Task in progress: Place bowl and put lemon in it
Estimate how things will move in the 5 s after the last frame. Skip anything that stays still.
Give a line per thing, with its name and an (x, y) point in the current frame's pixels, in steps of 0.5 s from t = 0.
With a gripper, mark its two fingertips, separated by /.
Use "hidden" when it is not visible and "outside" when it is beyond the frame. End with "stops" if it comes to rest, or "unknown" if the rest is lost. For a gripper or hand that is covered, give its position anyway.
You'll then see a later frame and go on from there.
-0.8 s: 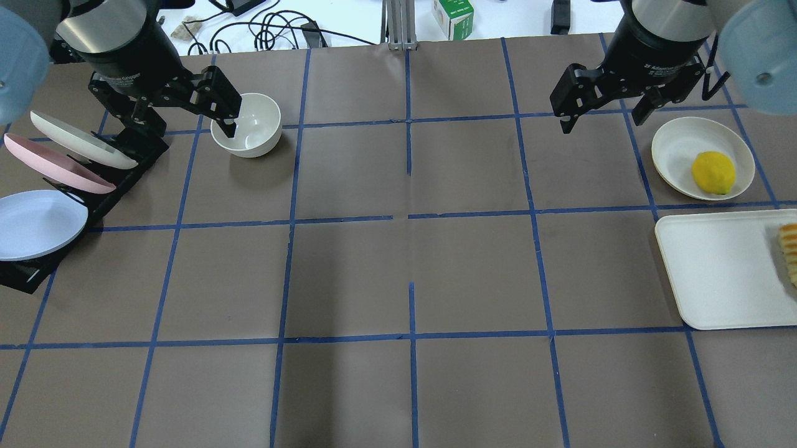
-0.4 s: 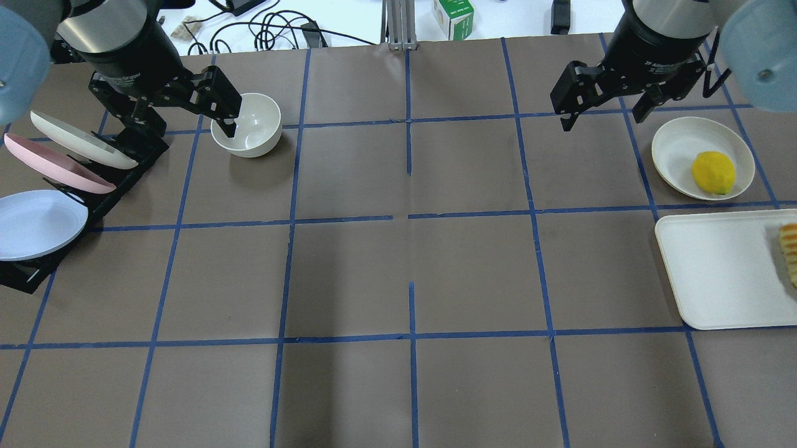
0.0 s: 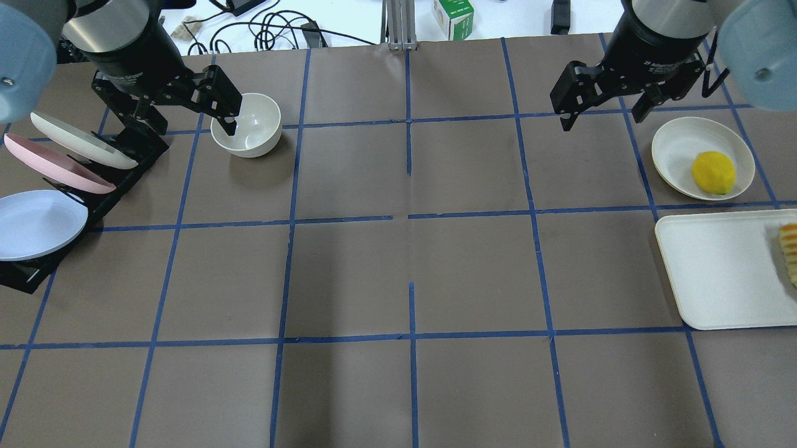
white bowl: (247, 126) (247, 126) (247, 126) (247, 126) (248, 126) (269, 130) (293, 134) (339, 147) (399, 180) (411, 192) (407, 193)
yellow lemon: (714, 173) (714, 173) (714, 173) (714, 173) (714, 173) (714, 173) (714, 173) (719, 170) (761, 150) (760, 142) (683, 134)
robot's left gripper: (168, 130)/(231, 130) (172, 108)/(222, 106) (190, 112)/(231, 112) (203, 128)/(239, 127) (217, 136)/(230, 135) (221, 129)/(221, 129) (247, 134)/(247, 134) (334, 165)/(334, 165) (375, 191)/(375, 191) (377, 198)/(377, 198) (364, 192)/(372, 191)
robot's right gripper: (566, 125)/(632, 118) (628, 120)/(694, 113) (718, 91)/(778, 84) (711, 100)/(763, 90) (703, 136)/(746, 124) (685, 172)/(722, 162) (689, 176)/(715, 169) (700, 165)/(726, 158) (731, 146)/(764, 140) (733, 140)/(774, 137) (654, 130)/(695, 129)

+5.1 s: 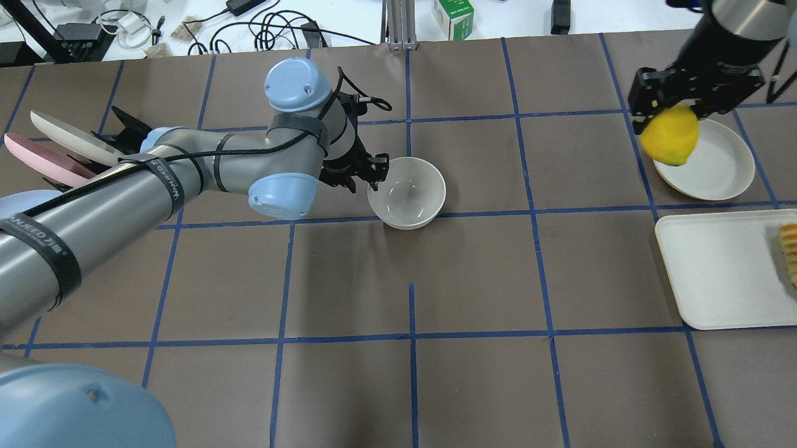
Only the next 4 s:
yellow lemon: (669, 133) (524, 140) (475, 159) (436, 179) (404, 197) stops
robot's left gripper: (357, 188)/(372, 186) (282, 148)/(332, 144) (202, 132)/(261, 130) (187, 131)/(248, 129) (185, 132)/(247, 130) (183, 130)/(245, 128) (179, 128)/(242, 127) stops
robot's right gripper: (637, 130)/(677, 129) (503, 134)/(540, 135) (405, 154)/(440, 154) (388, 174)/(418, 173) (390, 194)/(418, 192) (390, 196)/(421, 194) (385, 165)/(433, 163) (402, 147)/(463, 145) (460, 136)/(525, 136)

